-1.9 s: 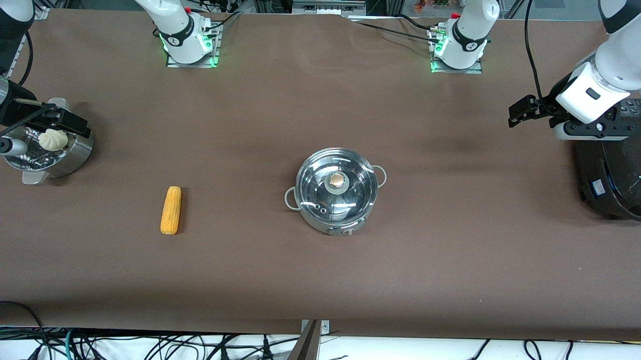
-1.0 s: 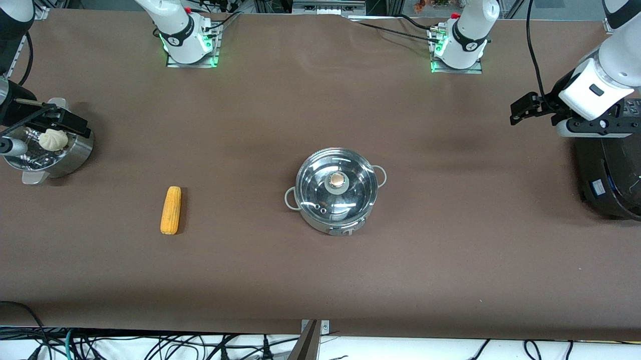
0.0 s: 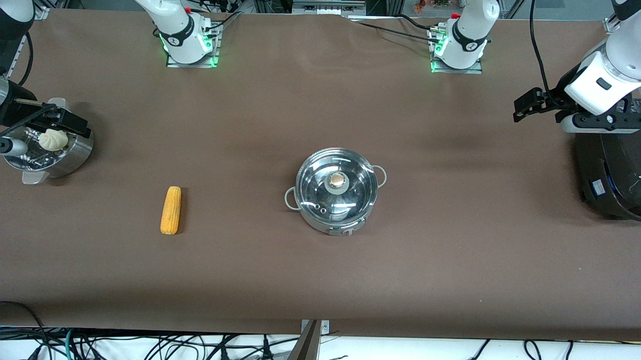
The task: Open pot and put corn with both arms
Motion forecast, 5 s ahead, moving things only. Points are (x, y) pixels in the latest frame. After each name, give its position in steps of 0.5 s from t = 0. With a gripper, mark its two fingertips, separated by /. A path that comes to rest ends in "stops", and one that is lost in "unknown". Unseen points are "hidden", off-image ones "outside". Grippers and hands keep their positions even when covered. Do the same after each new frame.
robot's left gripper: (516, 118)/(555, 118) (515, 117)/(553, 118) (520, 118)/(559, 118) (518, 117)/(557, 118) (484, 117)/(523, 123) (411, 153)/(447, 158) (347, 174)/(381, 172) (312, 177)/(342, 178) (315, 179)/(345, 180) (318, 177)/(349, 179) (328, 181)/(346, 182)
robot's right gripper: (47, 129)/(87, 134) (47, 129)/(87, 134) (48, 129)/(87, 134) (48, 129)/(87, 134) (48, 132)/(87, 137) (52, 148)/(90, 153) (81, 179)/(115, 183) (119, 196)/(148, 199) (139, 203)/(166, 205) (148, 208)/(175, 209) (153, 211)/(178, 212)

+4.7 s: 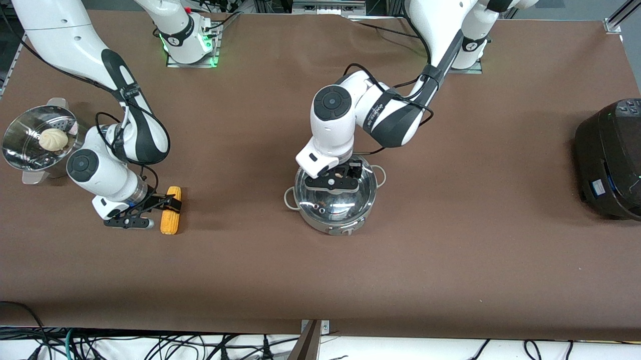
yellow corn cob: (171, 210) (171, 210) (171, 210) (169, 209) (169, 196) (217, 171) (295, 166) (335, 175) (339, 182) (338, 191) (342, 193)
glass pot lid with knob: (337, 185) (348, 183) (359, 181) (427, 163) (474, 165) (480, 183) (475, 188) stops
robot's left gripper: (321, 178)/(348, 180) (329, 181)/(345, 182) (341, 176)/(358, 176) (423, 146)/(443, 143) (478, 171)/(495, 171) (482, 185)/(497, 187) (473, 185)/(487, 187) (468, 183)/(495, 187) (496, 175)/(530, 180) (547, 152)/(589, 155) (531, 135)/(573, 136)
robot's right gripper: (150, 209)/(176, 211) (153, 212)/(179, 213) (162, 214)/(177, 215) (163, 216)/(175, 217) (162, 200)/(172, 200) (208, 175)/(218, 175) (299, 169)/(309, 169) (333, 180)/(343, 180) (333, 187)/(343, 188) (328, 191)/(342, 192) (320, 193)/(349, 194)

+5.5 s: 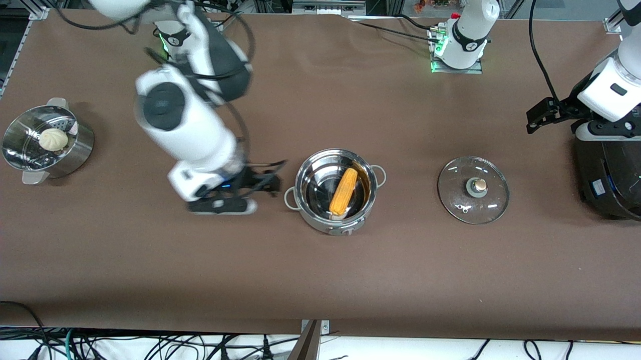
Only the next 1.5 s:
robot's right gripper: (234, 193)/(269, 194) (119, 187)/(155, 189) (64, 155)/(102, 157) (42, 120)/(83, 125)

